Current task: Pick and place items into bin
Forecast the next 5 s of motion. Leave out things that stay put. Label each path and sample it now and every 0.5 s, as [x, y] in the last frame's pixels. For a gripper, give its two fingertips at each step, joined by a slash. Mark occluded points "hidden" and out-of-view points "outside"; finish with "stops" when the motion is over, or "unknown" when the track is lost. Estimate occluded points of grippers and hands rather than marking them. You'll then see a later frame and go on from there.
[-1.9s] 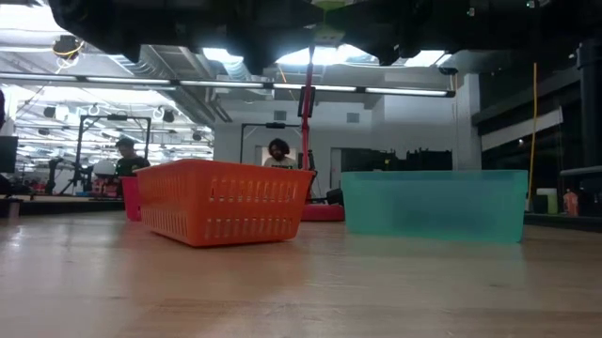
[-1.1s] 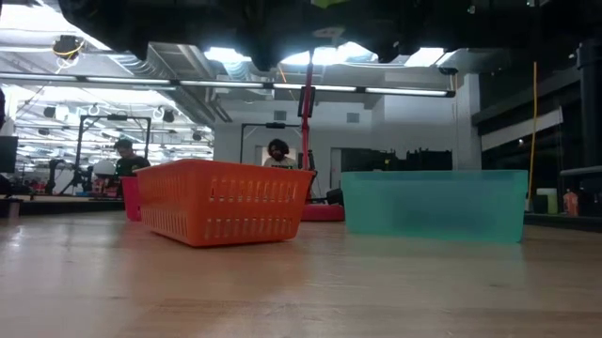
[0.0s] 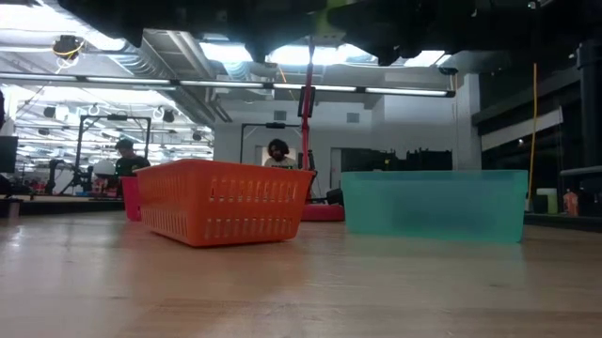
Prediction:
lime green block: [328, 13] [328, 13] [328, 18] [327, 22] [326, 26] [313, 25] [275, 37] [242, 55] [212, 100] [188, 119] hidden
robot's left gripper: [324, 21]/[325, 3] [324, 22]/[324, 3] [324, 26]/[326, 8] [325, 28]/[326, 16] [325, 28]/[326, 19] [316, 27]/[316, 18] [271, 32]/[269, 24] [243, 48]/[240, 42] [212, 96]/[215, 93] [187, 118]/[191, 117] [180, 151]/[183, 153]
robot's right gripper: [328, 17]/[326, 24] [328, 17]/[326, 24] [326, 17]/[325, 25] [326, 18]/[324, 26] [326, 18]/[324, 31] [324, 33]/[324, 47] [327, 37]/[327, 47] [329, 51]/[329, 52] [333, 70]/[333, 70] stops

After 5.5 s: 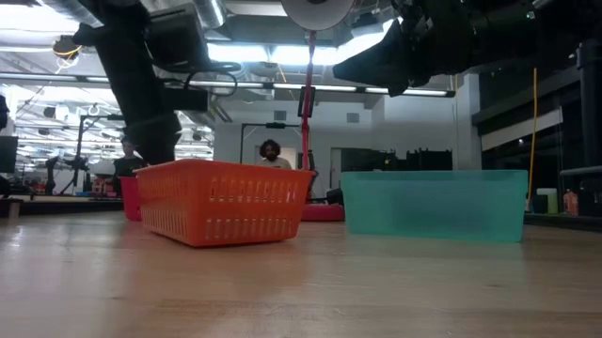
robot's left gripper: [173, 179]/[174, 183] [172, 180]/[174, 186] [185, 161]/[186, 164] [194, 115]/[193, 115] [179, 89]/[179, 89] [161, 63]/[161, 63] [159, 69]/[158, 69] [162, 82]/[162, 82] stops
robot's right gripper: [333, 72]/[333, 72] [333, 72]/[333, 72] [333, 73]/[333, 73] [334, 77]/[334, 77] [333, 76]/[333, 76] [349, 41]/[349, 41] [392, 30]/[392, 30] [445, 35]/[445, 35] [479, 48]/[479, 48] [482, 70]/[482, 70] [484, 72]/[484, 72]

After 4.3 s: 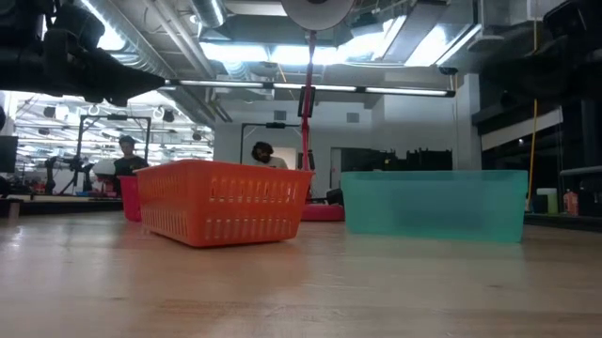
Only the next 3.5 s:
robot's right gripper: [482, 68]/[482, 68] [482, 70]/[482, 70] [515, 55]/[515, 55] [537, 51]/[537, 51] stops

